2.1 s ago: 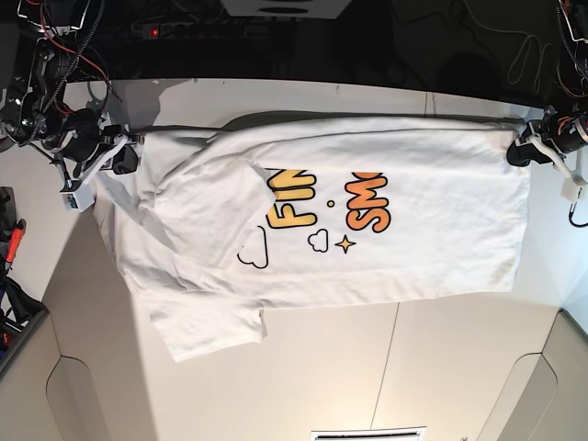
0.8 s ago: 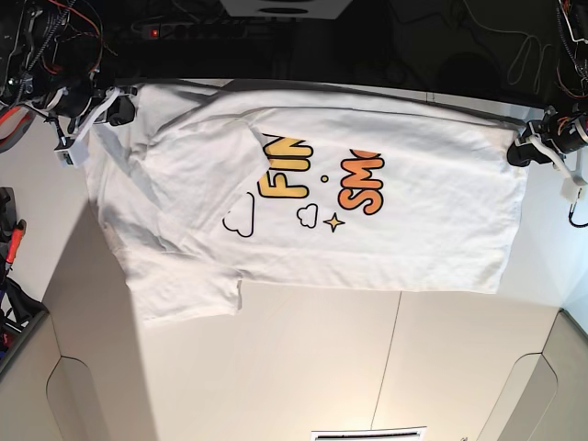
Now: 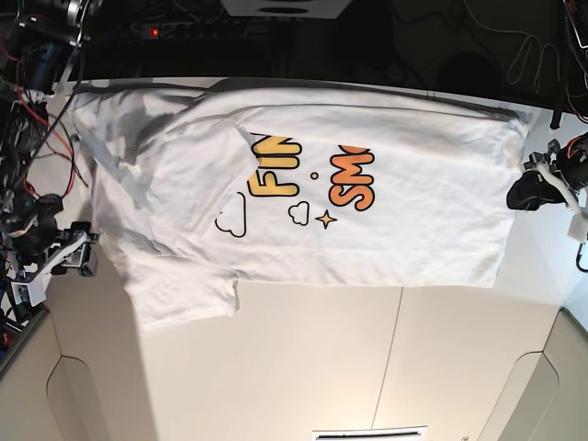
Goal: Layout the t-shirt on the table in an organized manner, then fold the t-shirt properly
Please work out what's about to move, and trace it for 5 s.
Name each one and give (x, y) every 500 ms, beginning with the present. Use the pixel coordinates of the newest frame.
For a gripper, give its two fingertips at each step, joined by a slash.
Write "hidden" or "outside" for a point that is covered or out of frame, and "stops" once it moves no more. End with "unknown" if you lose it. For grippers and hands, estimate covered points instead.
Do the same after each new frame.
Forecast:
white printed t-shirt: (288, 190) (288, 190) (288, 190) (288, 190) (288, 190) (288, 190) (289, 181) (290, 148) (288, 145) (287, 141) (286, 138)
robot's left gripper: (523, 198)/(512, 197) (523, 199)/(512, 197) (558, 239)/(546, 241) (522, 261)/(509, 270) (501, 259)/(485, 265) (494, 262)/(492, 263) (516, 256)/(515, 257) (525, 192)/(524, 192) (526, 167)/(516, 170) (527, 174)/(517, 178) (528, 175)/(518, 179)
robot's right gripper: (85, 267)/(60, 264) (102, 265)/(85, 255) (130, 249)/(128, 249) (132, 251)/(130, 251) (132, 251)/(130, 251) (136, 251)/(134, 251) (109, 249)/(107, 249) (99, 173)/(97, 173) (111, 151)/(93, 152) (96, 232)/(75, 232) (119, 206)/(105, 199)

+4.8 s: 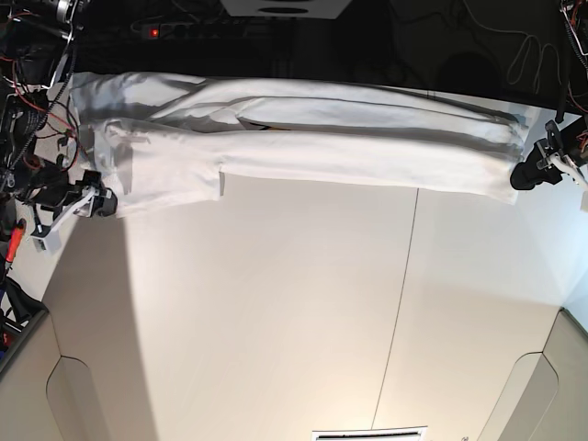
robot's left gripper: (527, 174)/(517, 178) (528, 176)/(518, 180) (528, 177)/(519, 181) (529, 178)/(519, 183) (529, 178)/(519, 183) (532, 184)/(523, 189) (569, 185)/(554, 196) (543, 166)/(527, 178) (536, 158)/(516, 168) (499, 159)/(479, 165) (487, 160)/(484, 161)
robot's right gripper: (105, 211)/(87, 207) (118, 209)/(117, 209) (119, 194)/(118, 194) (155, 131)/(154, 131) (186, 90)/(185, 91) (189, 90)/(170, 99) (197, 114)/(177, 123) stops

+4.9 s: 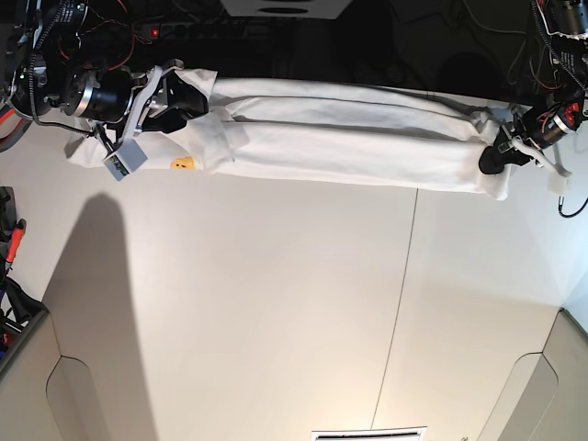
white printed t-shirt: (285, 132) (294, 136) (271, 133) (243, 132) (235, 132) (229, 131) stops
robot's left gripper: (487, 157)/(484, 158) (501, 178)/(500, 179) (427, 160)/(425, 160) (345, 160)/(343, 159) (303, 154)/(300, 152) (301, 161)/(288, 153) (307, 158)/(288, 147) (299, 167)/(283, 156) (298, 143)/(288, 136) (223, 121)/(212, 110) (211, 170)/(211, 169)
robot's right gripper: (197, 115)/(177, 125) (197, 116)/(177, 126) (193, 142)/(173, 152) (191, 146)/(171, 155) (191, 148)/(171, 158) (191, 148)/(171, 158) (191, 149)/(171, 159) (191, 149)/(171, 158) (109, 197)/(88, 200) (86, 202)/(66, 202) (84, 200)/(64, 200)

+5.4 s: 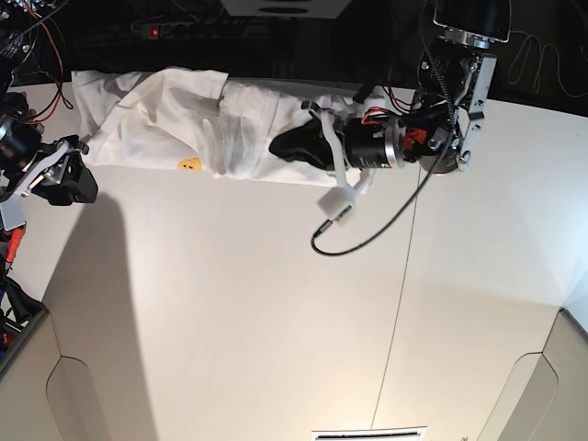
robot's left gripper: (280, 146)/(280, 146) (220, 148)/(219, 147) (243, 152)/(243, 152) (242, 152)/(242, 152) (242, 152)/(242, 152) (238, 155)/(237, 154) (234, 163)/(233, 162) stops
robot's right gripper: (83, 200)/(63, 201) (83, 200)/(63, 201) (43, 187)/(18, 182) (68, 142)/(52, 131) (102, 129)/(84, 121) (95, 124)/(88, 121) (102, 128)/(83, 119) (87, 134)/(62, 128) (81, 143)/(55, 139) (66, 146)/(38, 141) (82, 144)/(59, 134)

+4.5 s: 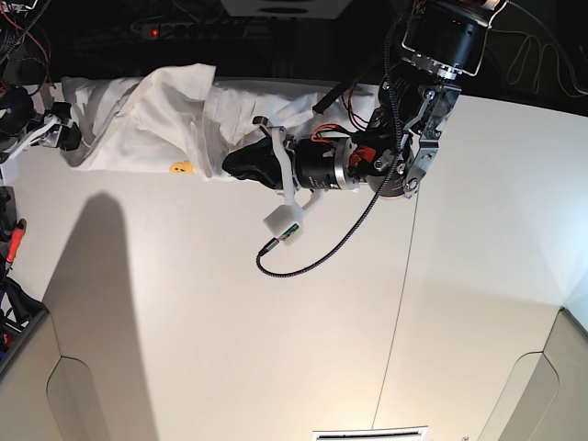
white printed t-shirt: (220, 131) (221, 131) (221, 130) (221, 138) (245, 145) (277, 152) (301, 149) (292, 143) stops
robot's left gripper: (236, 161)/(236, 161) (236, 161)/(235, 161) (270, 200)/(269, 200) (405, 150)/(405, 149) (365, 127)/(364, 127) (365, 131)/(364, 131) (364, 132)/(364, 132) (392, 168)/(392, 168) (395, 178)/(395, 178) (423, 205)/(416, 203) (401, 209)/(401, 209)
robot's right gripper: (66, 146)/(38, 141) (82, 144)/(59, 134) (80, 132)/(79, 132) (80, 161)/(79, 160) (147, 186)/(146, 186) (272, 182)/(270, 182) (346, 151)/(344, 152) (331, 148)/(329, 148) (358, 162)/(335, 175) (382, 196)/(359, 216) (279, 247)/(279, 247)

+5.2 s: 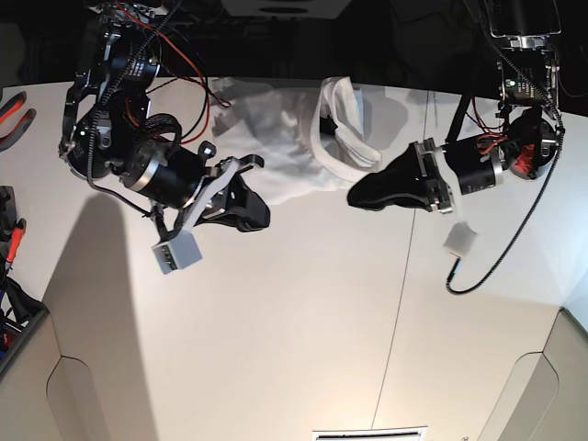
white printed t-shirt: (294, 143) (294, 141) (294, 140) (294, 141) (294, 141) (293, 141) (276, 153) (176, 243) (98, 234) (86, 229) (84, 227)
robot's left gripper: (361, 192)/(361, 191) (271, 145)/(270, 144) (322, 147)/(321, 146) (289, 192)/(288, 191) (427, 251)/(426, 250) (459, 223)/(458, 223) (458, 227)/(457, 226) (458, 228)/(456, 227) (452, 231)/(450, 231) (449, 253)/(448, 253) (550, 148)/(549, 148)
robot's right gripper: (256, 229)/(256, 229) (266, 187)/(266, 187) (264, 170)/(264, 170) (265, 231)/(265, 231) (275, 161)/(275, 161) (285, 133)/(285, 133) (255, 130)/(255, 130) (169, 210)/(169, 210) (87, 205)/(87, 205) (49, 280)/(49, 280) (55, 160)/(55, 160)

